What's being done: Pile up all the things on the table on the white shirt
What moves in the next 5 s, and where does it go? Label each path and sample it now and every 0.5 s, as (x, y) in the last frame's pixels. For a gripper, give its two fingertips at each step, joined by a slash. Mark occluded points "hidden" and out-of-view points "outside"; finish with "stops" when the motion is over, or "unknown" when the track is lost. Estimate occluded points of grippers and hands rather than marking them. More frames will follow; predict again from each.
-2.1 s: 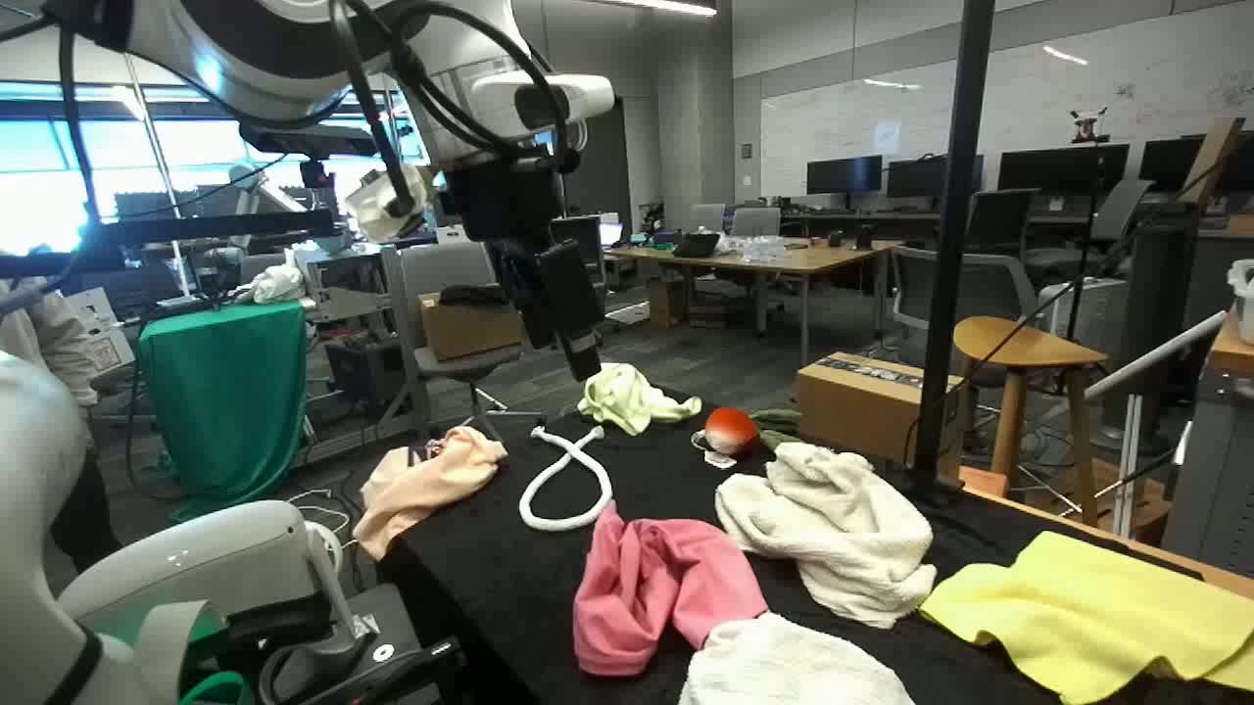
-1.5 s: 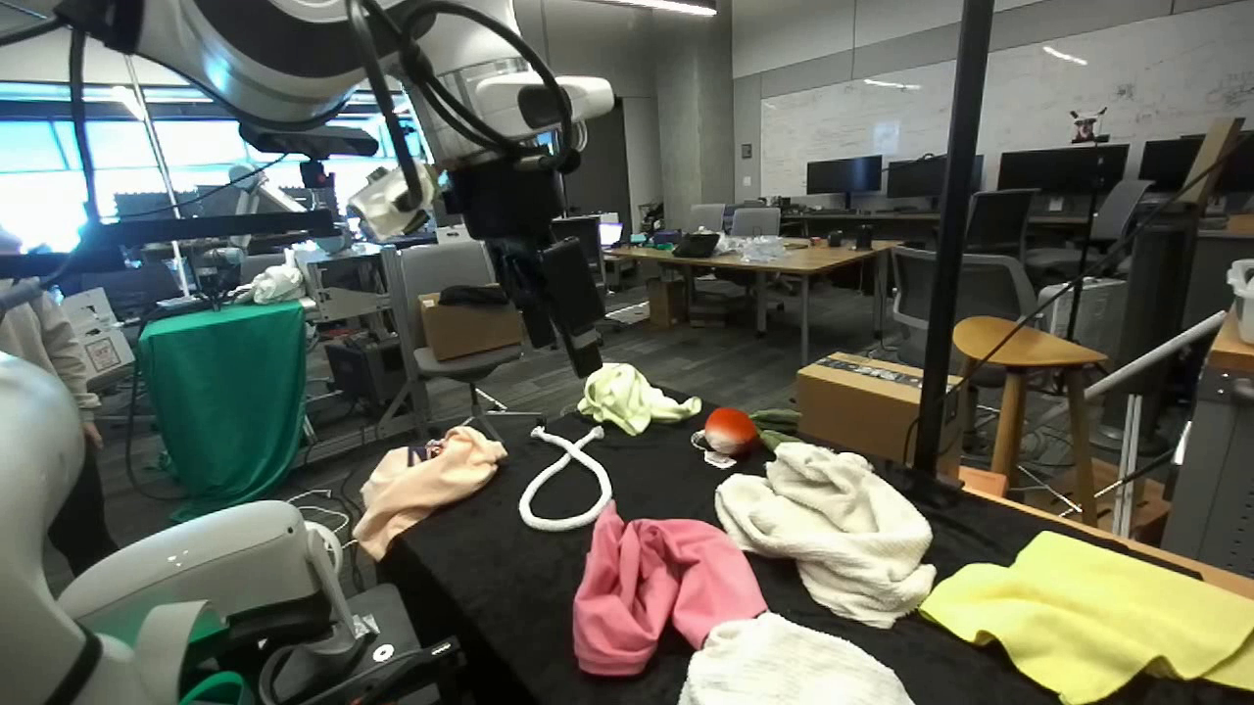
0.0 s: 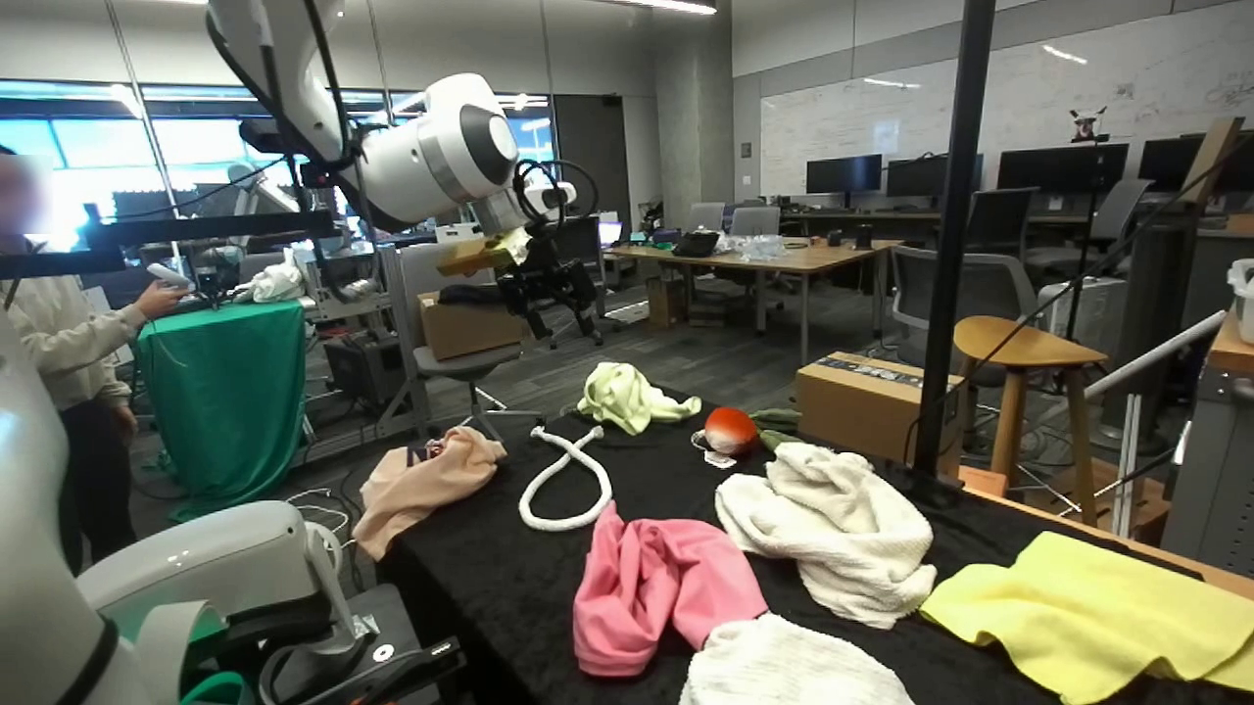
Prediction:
gripper: (589, 331)/(545, 336) (593, 339)/(551, 340) (589, 351)/(551, 350) (589, 359)/(554, 356) (600, 379)/(567, 375) (622, 379)/(590, 377) (638, 390)/(607, 390) (638, 399)/(620, 399) (631, 398)/(628, 398) (619, 376)/(615, 376) (621, 349)/(618, 348)

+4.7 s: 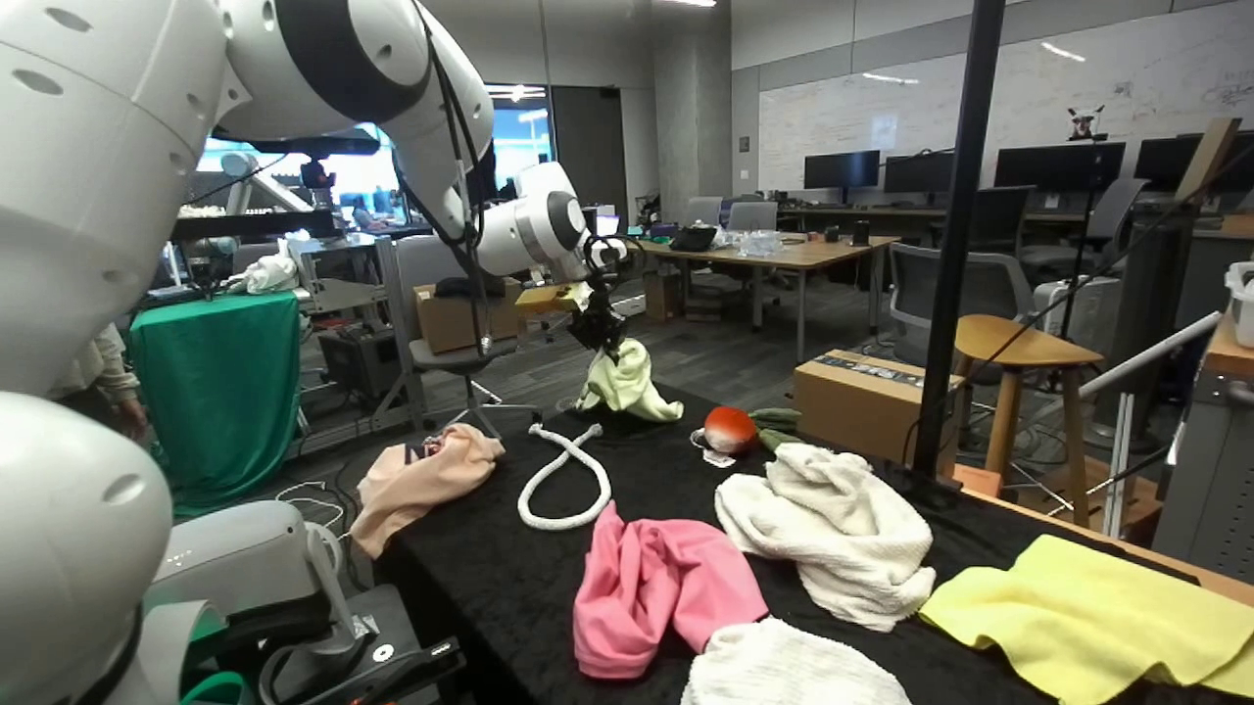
light green towel: (623, 384) (632, 384) (692, 421) (755, 460) (803, 498) (807, 531) (811, 564) (813, 578) stops
gripper: (616, 365)/(613, 366) (632, 345)/(628, 345) (698, 347)/(694, 346) (795, 413)/(790, 410) (806, 462)/(801, 458) (795, 470)/(762, 444) (746, 414)/(698, 394) (698, 387)/(654, 376) (699, 388)/(658, 377) (703, 401)/(664, 387) (717, 421)/(679, 406)

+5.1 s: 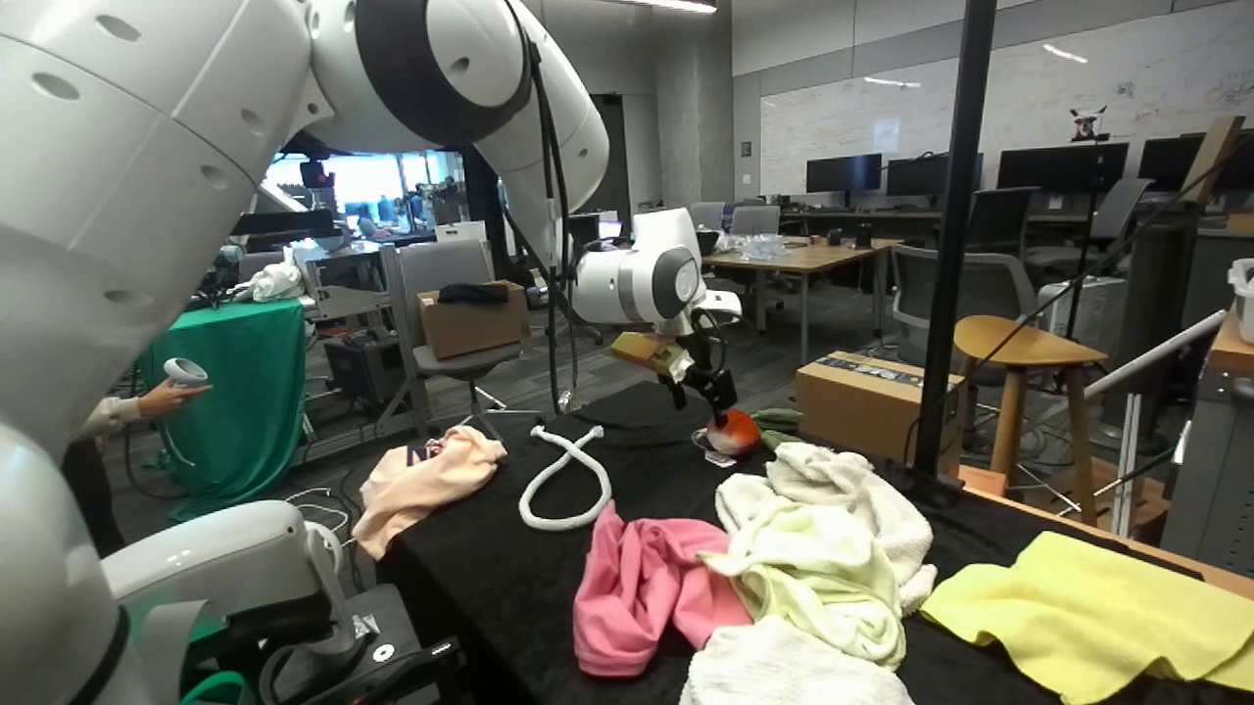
red plush radish with green leaves: (741, 431) (751, 434) (754, 436) (754, 437) (744, 440) (736, 453) (742, 485) (748, 519) (748, 531) stops
gripper: (721, 424)/(683, 409) (748, 433)/(709, 419) (751, 437)/(728, 428) (743, 438)/(737, 435) (734, 439)/(728, 438) (721, 445)/(715, 442) (737, 479)/(731, 475) (743, 519)/(737, 515) (747, 532)/(726, 513) (758, 497)/(723, 463) (849, 460)/(803, 424)

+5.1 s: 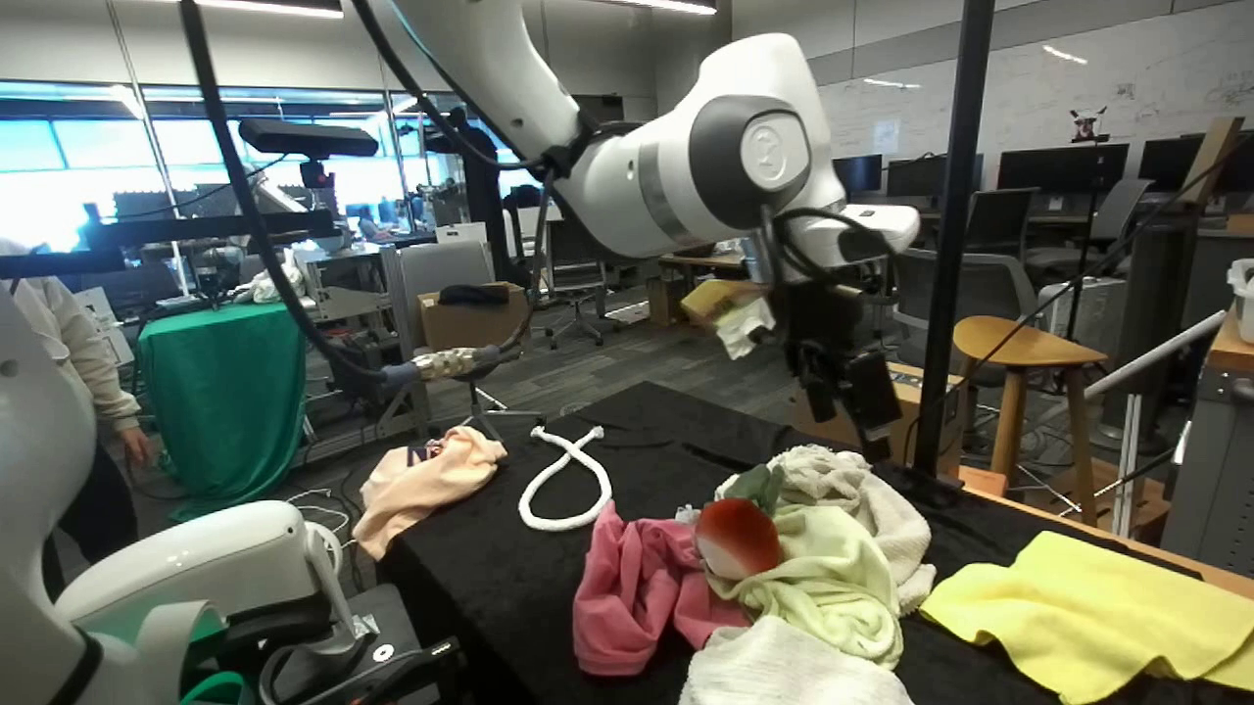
gripper: (878, 457)/(828, 421) (1072, 462)/(976, 428) (1088, 480)/(989, 452) (1080, 509)/(985, 484) (1078, 537)/(987, 502) (1079, 581)/(989, 537) (1080, 571)/(990, 530) (1115, 579)/(1020, 536) (1176, 612)/(1069, 564) (1197, 623)/(1089, 574) (1164, 605)/(1117, 583)

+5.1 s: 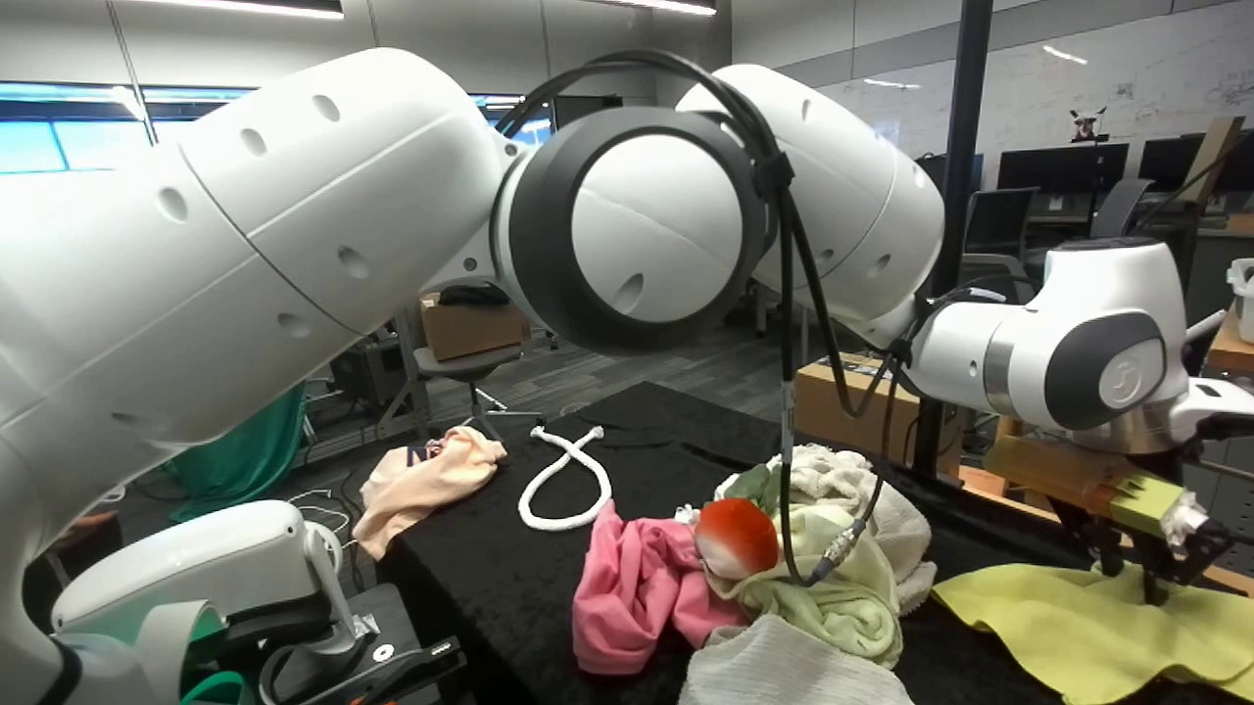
yellow cloth: (1109, 627) (1109, 626) (1106, 612) (1087, 570) (983, 488) (864, 436) (798, 426) (789, 456) (788, 492) stops
gripper: (1160, 603)/(1120, 585) (1144, 595)/(1132, 589) (1146, 573)/(1134, 568) (1098, 494)/(1086, 491) (996, 411)/(985, 409) (871, 354)/(861, 352) (804, 347)/(794, 346) (821, 355)/(763, 349) (814, 353)/(734, 344) (725, 376)/(663, 362) (663, 418)/(614, 399)

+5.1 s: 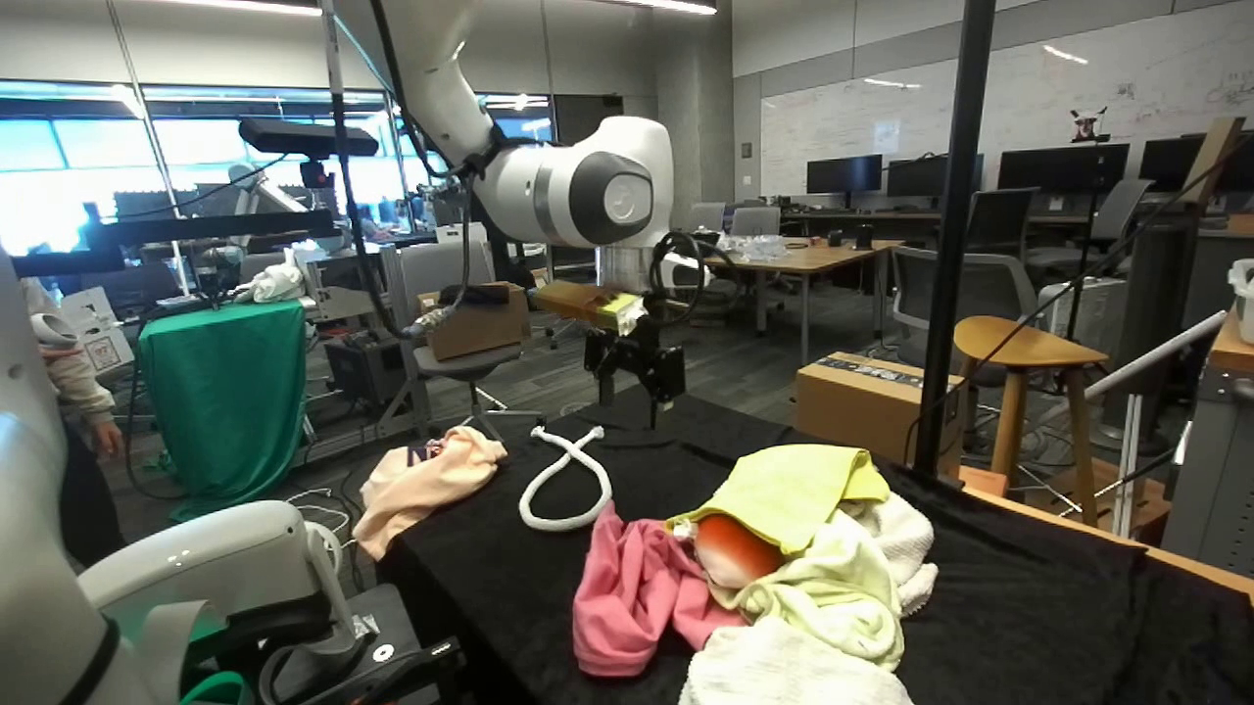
gripper: (657, 427)/(608, 408) (612, 472)/(562, 456) (587, 445)/(534, 440) (577, 423)/(524, 425) (563, 423)/(511, 427) (558, 431)/(508, 435) (561, 430)/(512, 435) (552, 437)/(530, 439) (557, 438)/(555, 438) (587, 427)/(556, 433) (598, 422)/(550, 431)

